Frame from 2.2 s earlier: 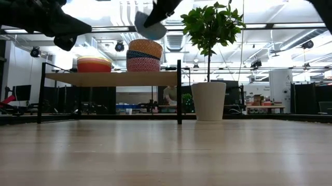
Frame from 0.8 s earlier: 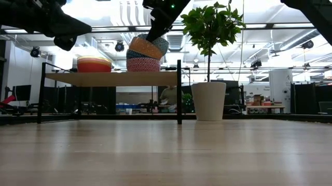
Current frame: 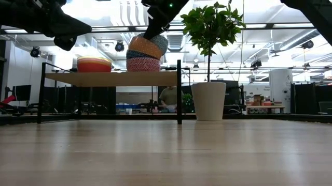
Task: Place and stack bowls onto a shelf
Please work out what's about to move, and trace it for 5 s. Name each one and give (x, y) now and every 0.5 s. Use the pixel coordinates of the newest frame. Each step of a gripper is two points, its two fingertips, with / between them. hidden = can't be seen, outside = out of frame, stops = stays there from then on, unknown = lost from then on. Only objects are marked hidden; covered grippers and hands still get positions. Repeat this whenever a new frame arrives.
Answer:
robot's left gripper: (90, 29)/(90, 29) (90, 29)/(90, 29) (90, 29)/(90, 29) (90, 27)/(90, 27) (90, 26)/(90, 26) (90, 26)/(90, 26) (87, 26)/(87, 26) (85, 26)/(85, 26) (70, 19)/(70, 19) (70, 28)/(70, 28) (71, 32)/(71, 32)
robot's right gripper: (144, 39)/(145, 39) (142, 37)/(142, 37) (142, 35)/(143, 35) (143, 35)/(144, 35) (142, 34)/(144, 35) (143, 22)/(145, 24) outside outside outside/(216, 5) (247, 15)/(242, 20) (260, 22)/(255, 25)

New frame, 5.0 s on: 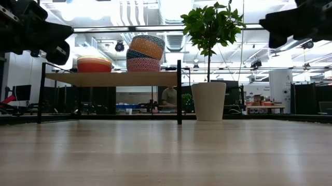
robot's left gripper: (71, 32)/(71, 32) (71, 36)/(71, 36) (72, 41)/(72, 41) (72, 42)/(72, 42) stops
robot's right gripper: (260, 23)/(255, 26) (273, 28)/(268, 30) (284, 21)/(278, 23) (281, 44)/(275, 50) (280, 48)/(276, 52) stops

